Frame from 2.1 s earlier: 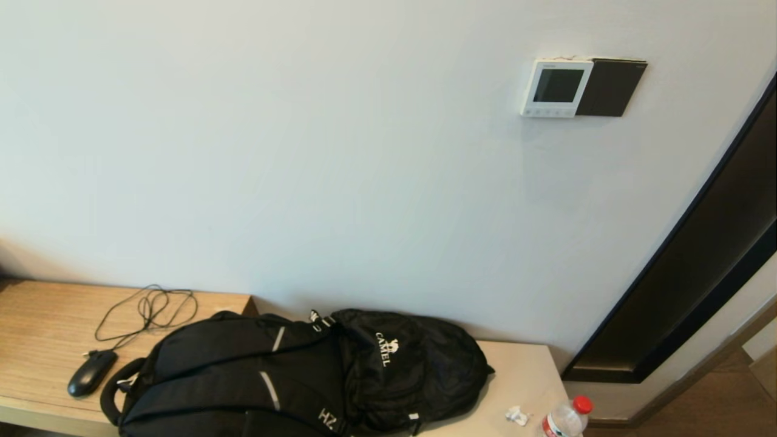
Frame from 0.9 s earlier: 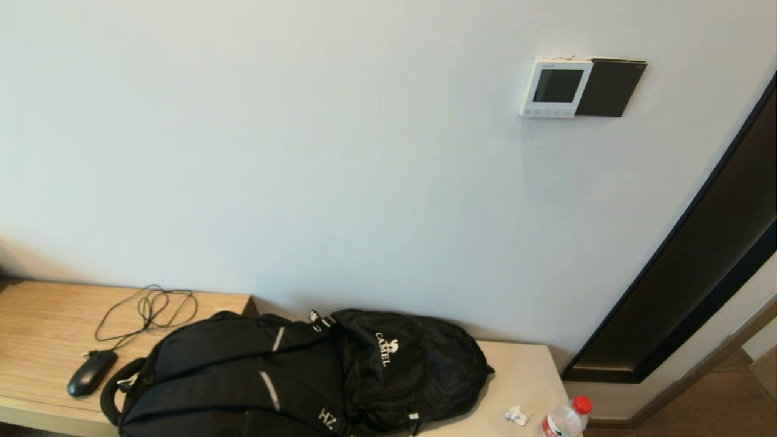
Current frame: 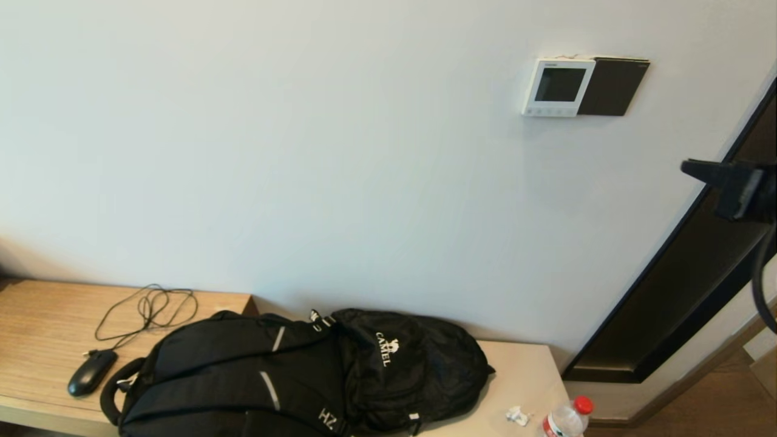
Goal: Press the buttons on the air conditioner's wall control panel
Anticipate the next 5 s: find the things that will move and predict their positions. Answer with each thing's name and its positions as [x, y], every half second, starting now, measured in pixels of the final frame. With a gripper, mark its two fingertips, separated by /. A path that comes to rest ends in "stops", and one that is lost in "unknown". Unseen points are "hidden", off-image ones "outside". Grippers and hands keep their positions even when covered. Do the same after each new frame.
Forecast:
right gripper: [682, 168]/[687, 161] [626, 140]/[631, 135] [577, 115]/[581, 112] [573, 115]/[577, 111] [569, 114]/[572, 111] [566, 115]/[570, 112] [562, 108]/[565, 104] [558, 110]/[561, 107] [554, 115]/[558, 111] stops

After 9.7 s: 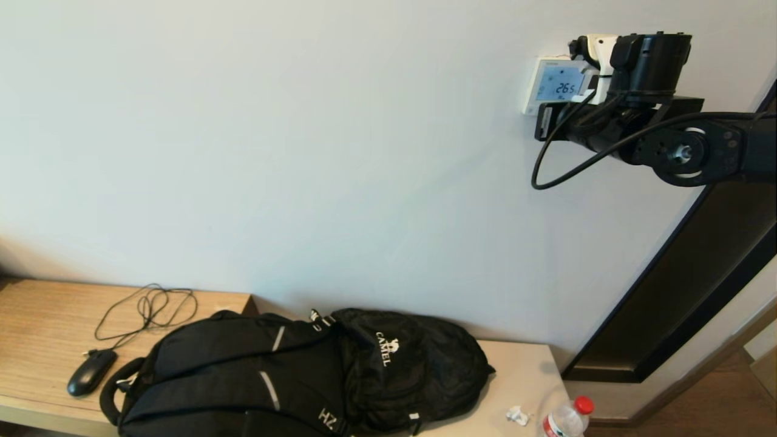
right gripper: [548, 114]/[551, 110] [546, 114]/[550, 110] [547, 114]/[551, 110] [548, 114]/[552, 110] [548, 115]/[552, 111] [546, 116]/[549, 113] [549, 114]/[553, 111] [554, 115]/[558, 111] [622, 156]/[626, 152] [706, 208]/[710, 202] outside

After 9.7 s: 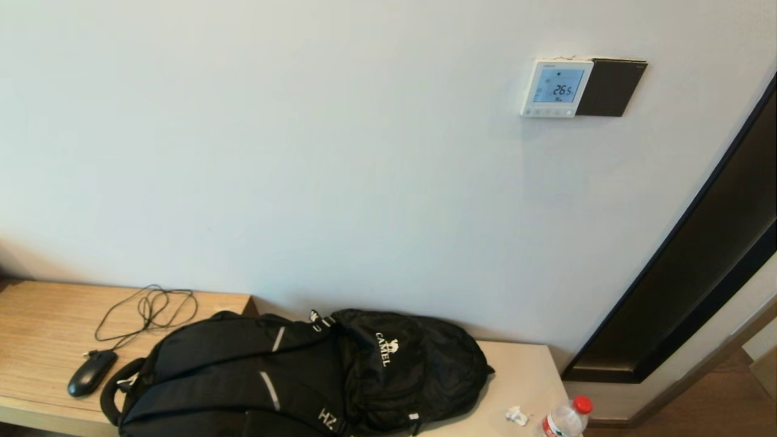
right gripper: outside outside outside outside [704, 135]/[709, 129] [624, 125]/[627, 119] [584, 117]/[588, 113] [574, 115]/[577, 111] [569, 115]/[573, 112] [566, 116]/[570, 113] [572, 117]/[576, 114]

